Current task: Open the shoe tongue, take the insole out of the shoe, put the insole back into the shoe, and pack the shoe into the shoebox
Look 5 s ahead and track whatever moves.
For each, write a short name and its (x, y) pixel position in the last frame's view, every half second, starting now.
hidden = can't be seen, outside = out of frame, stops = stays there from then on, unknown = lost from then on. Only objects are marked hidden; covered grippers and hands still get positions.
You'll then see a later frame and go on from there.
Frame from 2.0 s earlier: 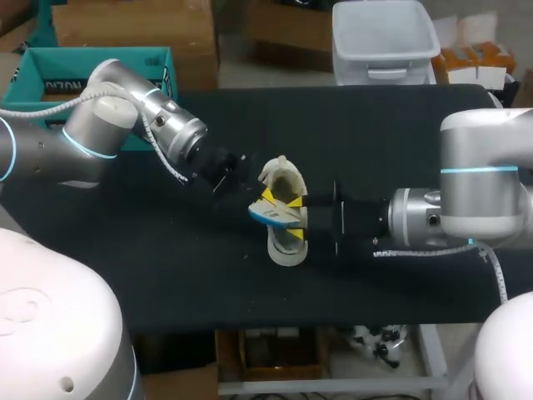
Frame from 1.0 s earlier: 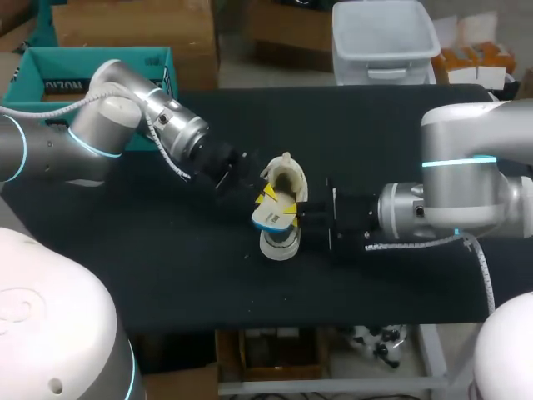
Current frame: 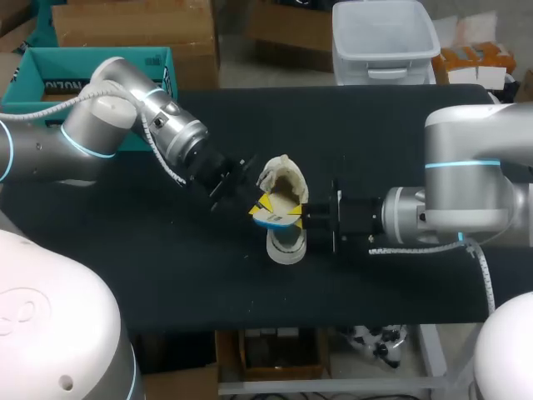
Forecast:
robot's right gripper: (294, 219) (284, 224) (290, 218) (290, 216) (290, 219) (284, 223) (288, 219) stops

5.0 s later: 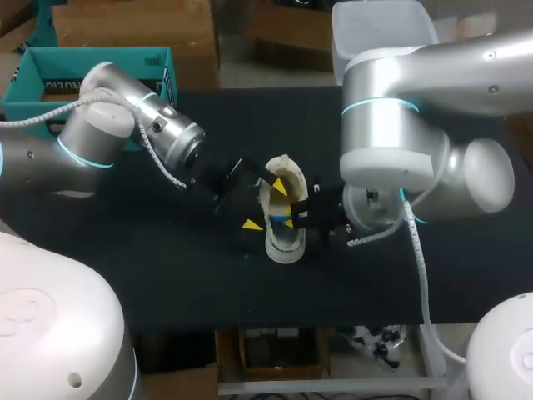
robot's left gripper: (271, 207) (248, 185) (231, 181) (229, 183) (223, 179) (226, 181) (223, 178) (217, 179) (217, 175) (212, 189) (214, 190)
robot's right gripper: (290, 220) (290, 228) (295, 234) (291, 233) (289, 231) (288, 236) (282, 229) (285, 241) (295, 213) (321, 200) (326, 197)

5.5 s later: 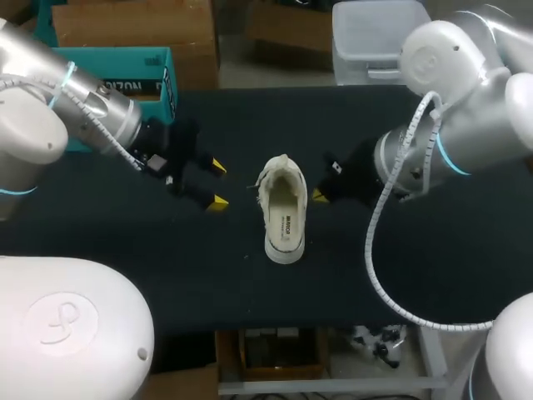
robot's left gripper: (220, 184) (223, 175) (225, 177) (228, 179) (236, 186) (250, 185) (254, 191) (257, 193) (264, 186) stops
robot's right gripper: (320, 196) (319, 203) (318, 193) (329, 183) (341, 180) (361, 174) (365, 174) (371, 173) (369, 172) (368, 173) (365, 177)

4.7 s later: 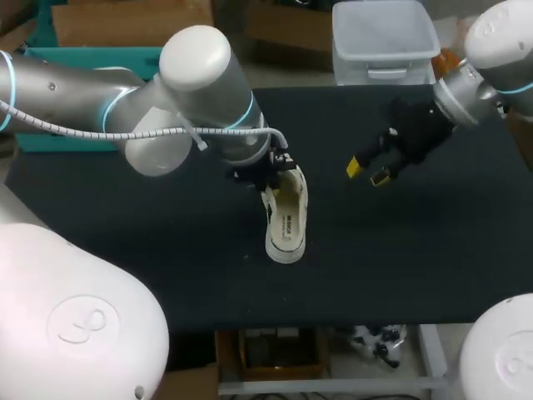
black and white canvas shoe: (284, 208) (280, 206) (275, 196) (251, 161) (225, 119) (197, 91) (163, 68) (118, 46) (83, 56) (98, 80) (106, 90)
white insole with blue underside: (286, 213) (282, 211) (275, 201) (249, 167) (222, 127) (195, 97) (162, 76) (117, 53) (82, 62) (97, 87) (104, 97)
robot's left gripper: (271, 187) (264, 185) (262, 171) (237, 136) (212, 89) (183, 59) (148, 38) (102, 15) (73, 30) (91, 58) (98, 58)
robot's right gripper: (367, 175) (364, 179) (366, 181) (367, 180) (340, 173) (357, 172) (363, 162) stops

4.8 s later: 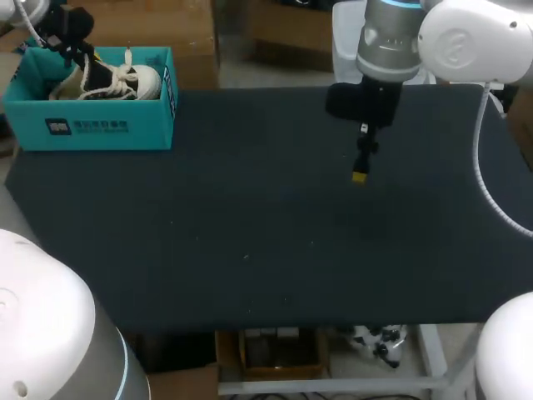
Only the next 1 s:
robot's left gripper: (97, 63) (101, 50) (126, 60)

